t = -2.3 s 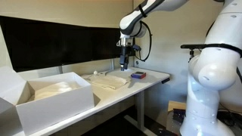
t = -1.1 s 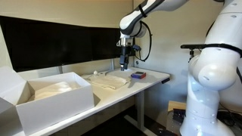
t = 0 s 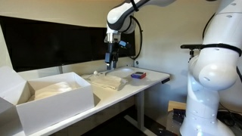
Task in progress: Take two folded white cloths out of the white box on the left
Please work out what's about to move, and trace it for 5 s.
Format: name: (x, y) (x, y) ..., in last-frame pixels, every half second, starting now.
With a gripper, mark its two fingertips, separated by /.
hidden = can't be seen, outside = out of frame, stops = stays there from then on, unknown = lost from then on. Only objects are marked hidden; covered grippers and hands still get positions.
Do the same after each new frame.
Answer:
gripper: (114, 68)/(109, 70) (99, 69)/(91, 71) (85, 69)/(75, 70) (85, 70)/(75, 71) (79, 74)/(68, 76) (70, 75)/(56, 76) (69, 76)/(55, 77) (72, 77)/(58, 79) (73, 84)/(59, 87) (69, 90)/(56, 94) (65, 92)/(56, 95)

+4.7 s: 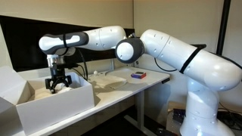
white cloth: (54, 91) (55, 91) (55, 91) (54, 88) (54, 83) (60, 77) (68, 70) (75, 64) (81, 62) (87, 63) (92, 64)
gripper: (68, 91)/(55, 95) (64, 92)/(58, 94) (62, 92)/(60, 93) (57, 85)/(55, 85) (54, 72)/(52, 73) (58, 64)/(56, 64) (65, 57)/(63, 57) (73, 52)/(72, 52) (79, 49)/(78, 49) (81, 54)/(80, 54) (89, 54)/(88, 54)

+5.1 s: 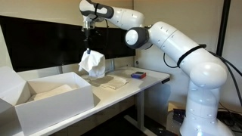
white cloth: (93, 64) (92, 64) (91, 64) (91, 66) (92, 68) (93, 72) (97, 73) (101, 75) (105, 76) (109, 78) (110, 78)
gripper: (90, 54)/(89, 54) (90, 54)/(89, 53) (88, 54)/(87, 54) (88, 56)/(87, 56) (88, 58)/(87, 58) (90, 61)/(89, 61) (94, 63)/(93, 63) (97, 65)/(96, 65) (104, 68)/(104, 68) (111, 71)/(111, 71) (111, 71)/(110, 71)

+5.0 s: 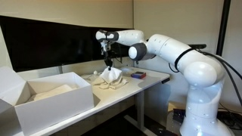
gripper: (111, 71)/(110, 71) (111, 70)/(109, 70) (109, 64)/(105, 63) (99, 60)/(95, 59) (87, 61)/(83, 60) (76, 62)/(72, 61) (69, 64)/(63, 64) (67, 67)/(59, 70) (64, 75)/(51, 79) (65, 81)/(51, 86) (67, 80)/(53, 85)

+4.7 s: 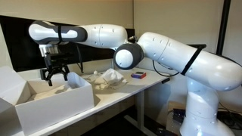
gripper: (66, 81)/(52, 86) (67, 80)/(53, 85) (68, 81)/(55, 86) (72, 80)/(60, 86) (75, 85)/(63, 91) (76, 87)/(64, 94) (72, 91)/(65, 95) (69, 93)/(68, 94) (66, 90)/(65, 91) (63, 84)/(61, 84) (59, 78)/(58, 79)

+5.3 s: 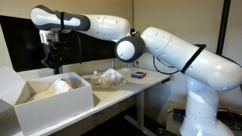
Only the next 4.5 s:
off-white folded cloth: (53, 91) (53, 92) (53, 93) (52, 94) (52, 94) (52, 94) (52, 94) (51, 95) (47, 97) (46, 97)
white cardboard box: (48, 101) (48, 101) (48, 101) (48, 101) (48, 101) (48, 101) (48, 101) (47, 101) (43, 103) (42, 103)
gripper: (58, 74)/(56, 74) (58, 69)/(56, 69) (64, 74)/(63, 74) (64, 74)/(63, 74) (64, 76)/(62, 77) (71, 80)/(63, 84) (78, 83)/(68, 89) (79, 90)/(69, 96) (77, 95)/(65, 101) (73, 97)/(66, 100)

